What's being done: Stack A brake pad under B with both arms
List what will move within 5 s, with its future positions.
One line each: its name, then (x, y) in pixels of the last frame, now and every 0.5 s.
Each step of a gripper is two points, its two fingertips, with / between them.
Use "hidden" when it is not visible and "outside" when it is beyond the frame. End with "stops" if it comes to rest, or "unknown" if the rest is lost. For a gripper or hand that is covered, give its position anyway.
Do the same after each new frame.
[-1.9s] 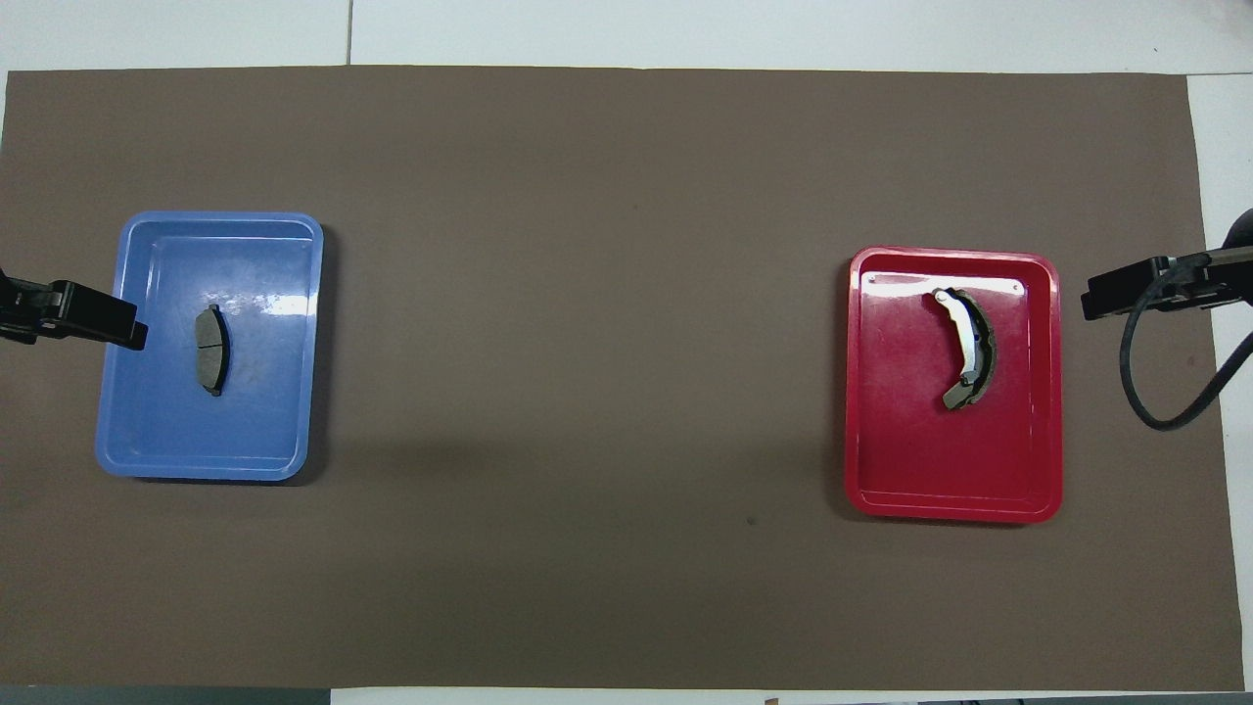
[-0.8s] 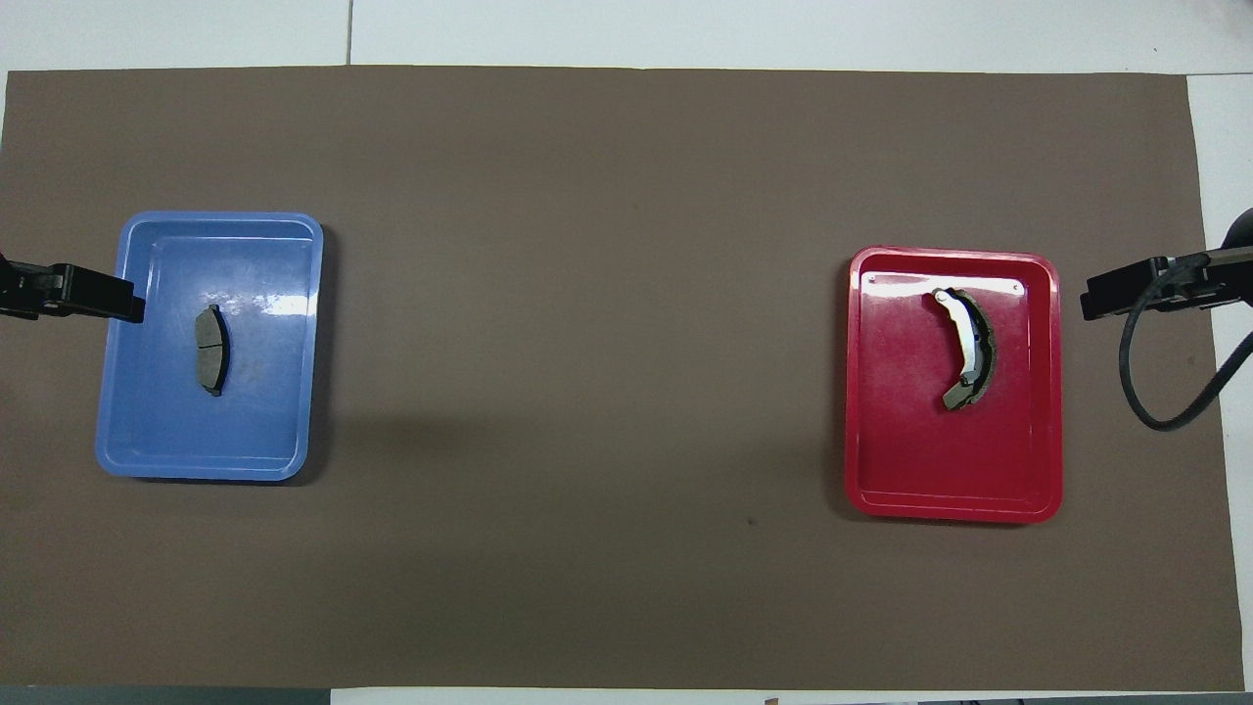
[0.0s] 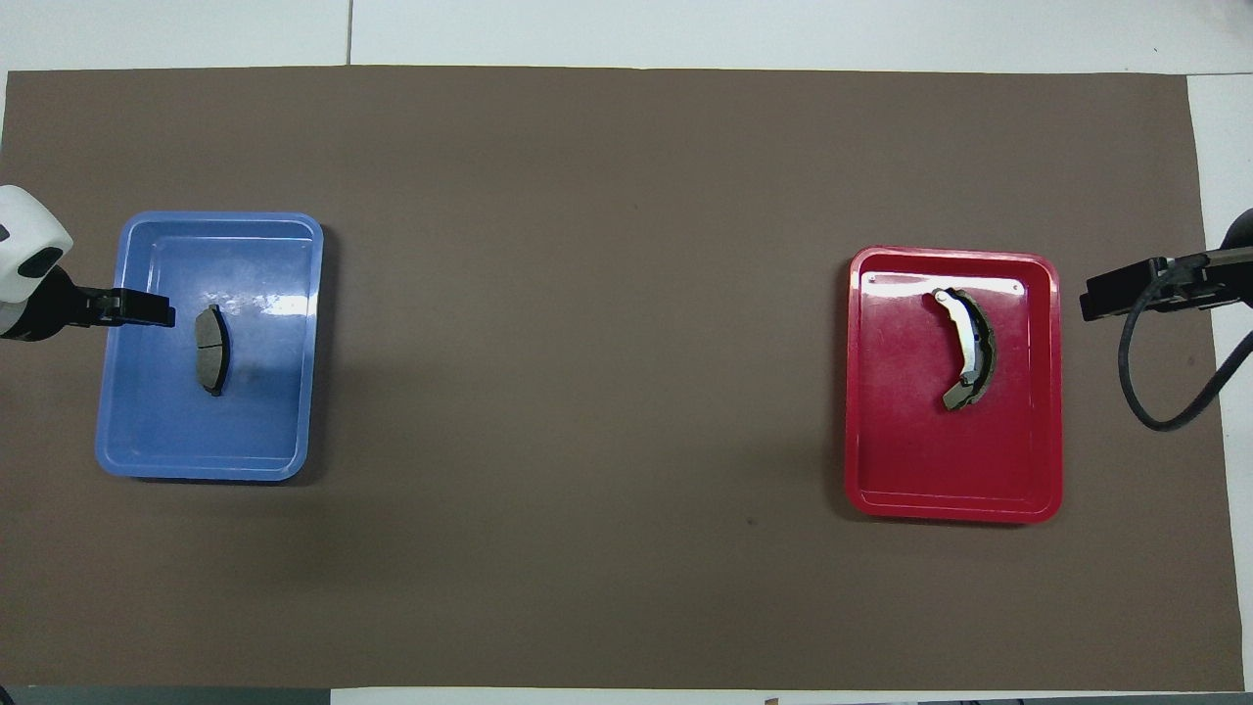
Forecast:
flat grey brake pad: (212, 349) (212, 349) (211, 348) (200, 345) (354, 330) (524, 341) (581, 346) stops
robot's left gripper: (153, 311)/(71, 312) (206, 314)/(135, 315) (219, 338)/(175, 339) (206, 333)/(176, 334) (363, 314)/(331, 318) (533, 325)/(501, 329) (593, 334)/(564, 337) (590, 332)/(560, 335) (606, 329)/(538, 336) (488, 294)/(412, 302) (267, 284)/(176, 289)
robot's right gripper: (1200, 295)/(1091, 306) (1198, 296)/(1089, 307) (1190, 298)/(1083, 309) (1189, 298)/(1082, 309) (1189, 300)/(1082, 311) (1189, 301)/(1082, 311) (1189, 301)/(1083, 311) (1188, 302)/(1082, 312) (1188, 302)/(1082, 313) (1162, 293)/(1061, 302) (1029, 305)/(953, 308)

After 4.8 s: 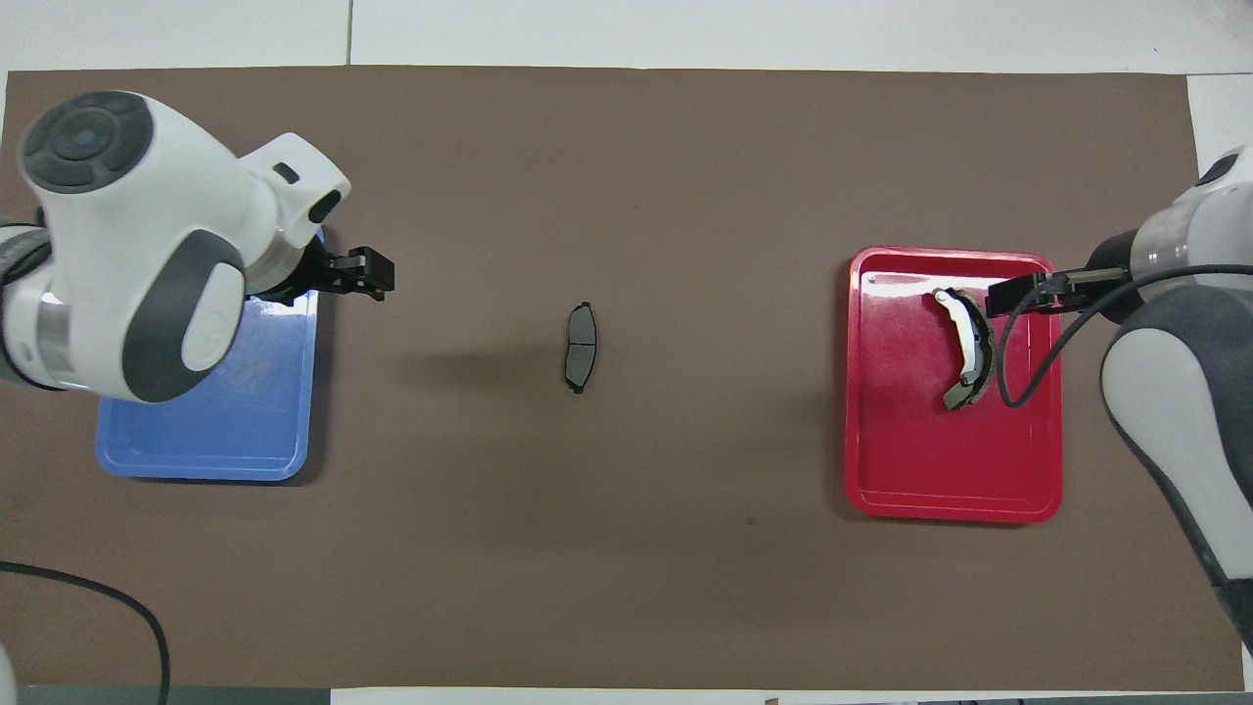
curved brake shoe with silver rib: (967, 349) (967, 349) (967, 349) (967, 349) (967, 349) (969, 345) (940, 333) (806, 319) (688, 319) (613, 330) (591, 339)
robot's left gripper: (377, 286)/(293, 292) (161, 299)/(60, 302) (78, 317)/outside (75, 327)/outside (82, 326)/outside (70, 327)/outside stops
robot's right gripper: (1081, 301)/(995, 307) (1007, 313)/(936, 316) (1019, 331)/(950, 331) (1005, 339)/(940, 341) (1002, 340)/(951, 343) (987, 341)/(956, 343) (968, 322)/(937, 326) (827, 303)/(793, 312) (689, 301)/(656, 301) (619, 332)/(586, 329) (603, 338)/(572, 335)

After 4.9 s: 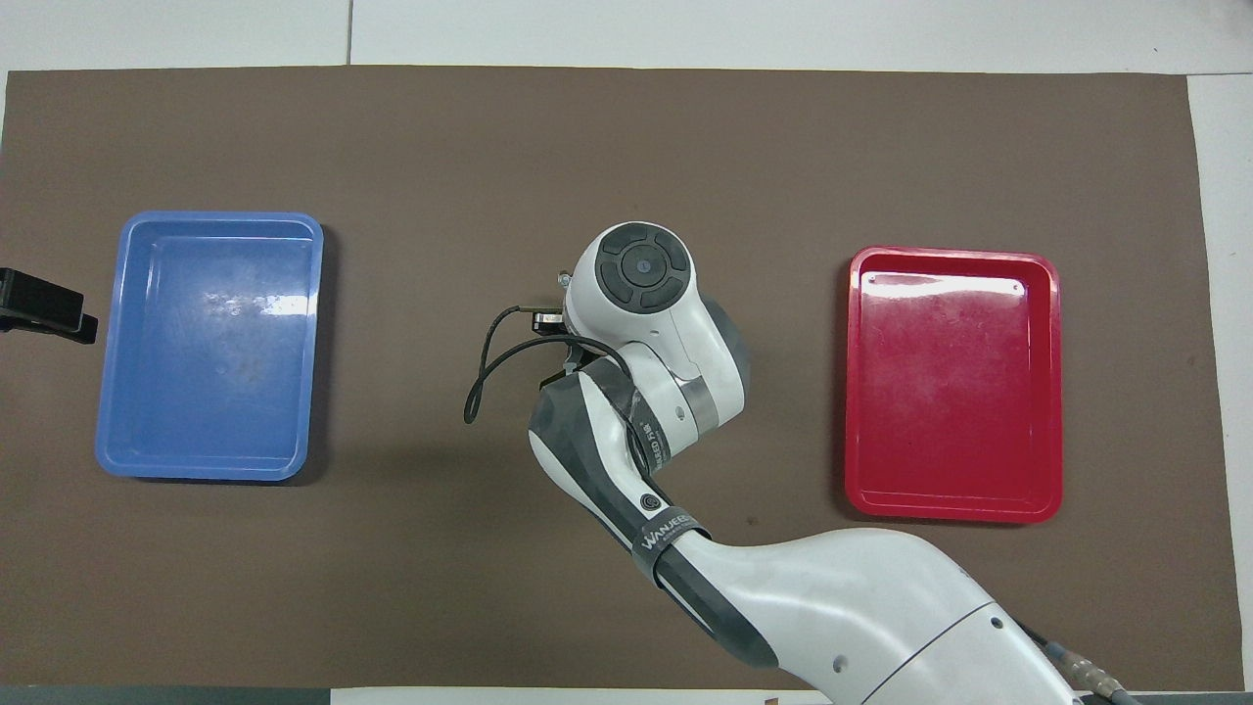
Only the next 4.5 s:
robot's right gripper: (603, 337)/(572, 334) (606, 340)/(575, 337) (612, 346)/(581, 345) (611, 345)/(581, 344) (611, 342)/(580, 341) (626, 338)/(559, 335) (711, 293)/(634, 283) (987, 282)/(897, 274) (1224, 318)/(1118, 306) outside/(1153, 353)

